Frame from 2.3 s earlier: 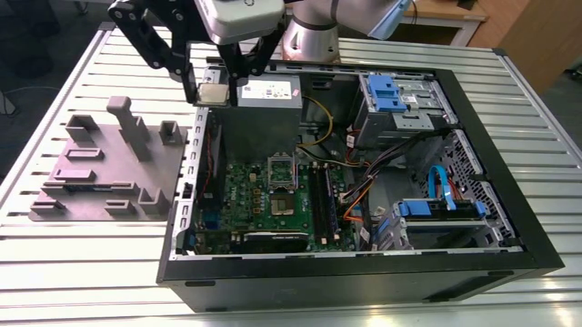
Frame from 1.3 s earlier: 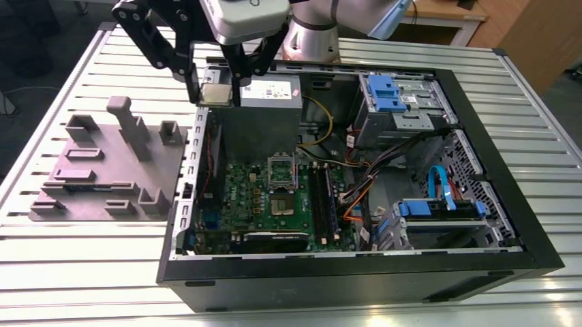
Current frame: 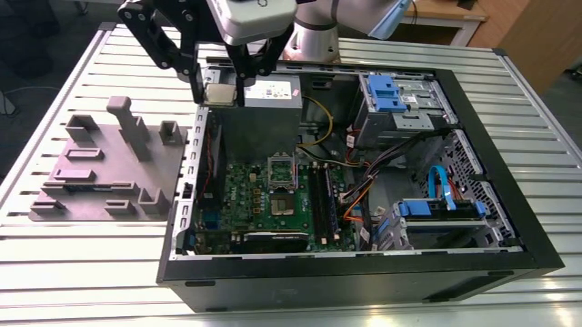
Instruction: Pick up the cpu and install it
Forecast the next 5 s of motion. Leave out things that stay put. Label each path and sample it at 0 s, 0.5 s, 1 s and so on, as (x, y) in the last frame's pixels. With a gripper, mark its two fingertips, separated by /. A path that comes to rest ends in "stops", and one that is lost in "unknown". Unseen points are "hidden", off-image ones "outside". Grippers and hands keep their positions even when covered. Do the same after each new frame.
silver square CPU: (220, 94) (225, 94) (230, 94) (234, 95) (237, 95) (242, 95) (247, 95) (251, 95) (257, 95) (266, 95) (276, 94)
gripper: (239, 105)/(203, 103) (244, 105)/(208, 104) (246, 106)/(210, 104) (251, 106)/(216, 104) (255, 106)/(220, 104) (259, 106)/(224, 104) (266, 106)/(231, 104) (269, 106)/(233, 104) (273, 106)/(238, 104) (284, 107)/(249, 105) (292, 104)/(258, 102)

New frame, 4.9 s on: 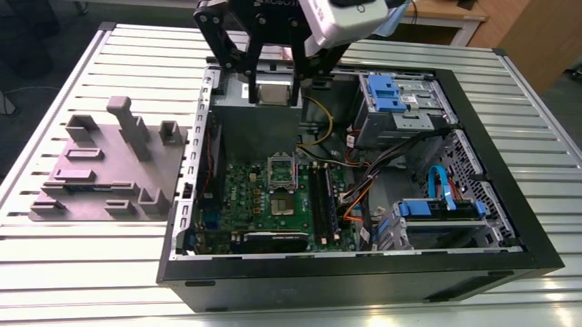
silver square CPU: (274, 94) (284, 92) (294, 90) (301, 90) (302, 90) (302, 90) (302, 91) (302, 93) (301, 95) (301, 98) (300, 101)
gripper: (291, 104)/(256, 103) (299, 102)/(265, 100) (310, 100)/(277, 98) (317, 99)/(284, 97) (318, 99)/(285, 97) (318, 99)/(285, 97) (318, 100)/(285, 98) (317, 102)/(285, 100) (317, 105)/(285, 103) (316, 110)/(285, 108) (316, 110)/(285, 108)

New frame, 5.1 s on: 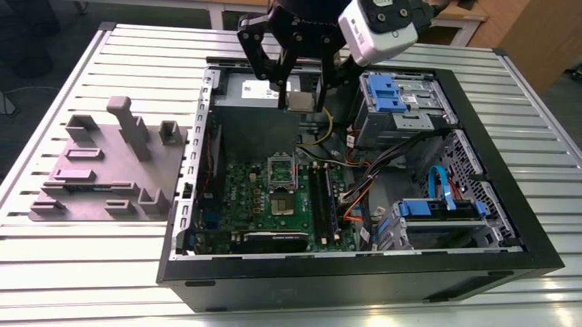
silver square CPU: (300, 102) (299, 107) (299, 111) (298, 116) (298, 121) (297, 127) (296, 132) (296, 141) (295, 147) stops
gripper: (316, 110)/(285, 108) (315, 114)/(284, 112) (314, 119)/(284, 118) (313, 124)/(284, 123) (312, 129)/(283, 128) (312, 133)/(283, 132) (311, 139)/(282, 138) (311, 152)/(282, 151) (310, 156)/(282, 155) stops

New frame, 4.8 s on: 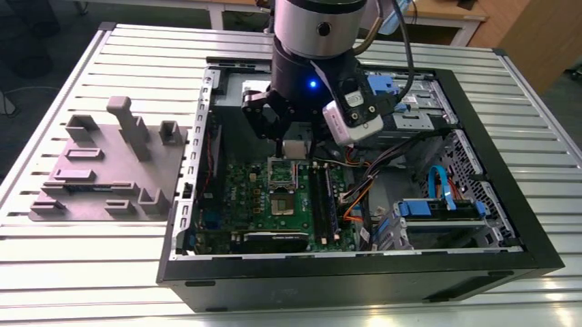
silver square CPU: (294, 150) (293, 153) (292, 157) (291, 160) (291, 163) (290, 166) (289, 170) (289, 173) (289, 177) (288, 182) (287, 186)
gripper: (309, 156)/(282, 156) (308, 159)/(282, 159) (307, 163)/(281, 163) (304, 166)/(279, 165) (304, 169)/(279, 169) (304, 173)/(280, 172) (303, 176)/(279, 175) (303, 179)/(279, 178) (302, 182)/(279, 181) (301, 188)/(278, 188) (301, 192)/(278, 191)

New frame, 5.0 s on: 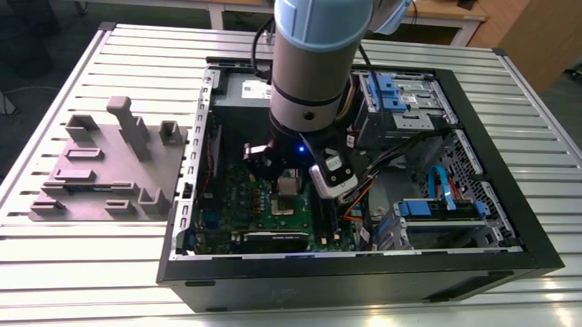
silver square CPU: (287, 186) (287, 191) (286, 195) (285, 198) (285, 199) stops
gripper: (301, 192)/(278, 191) (300, 197)/(278, 197) (300, 200)/(277, 200) (298, 203)/(276, 203) stops

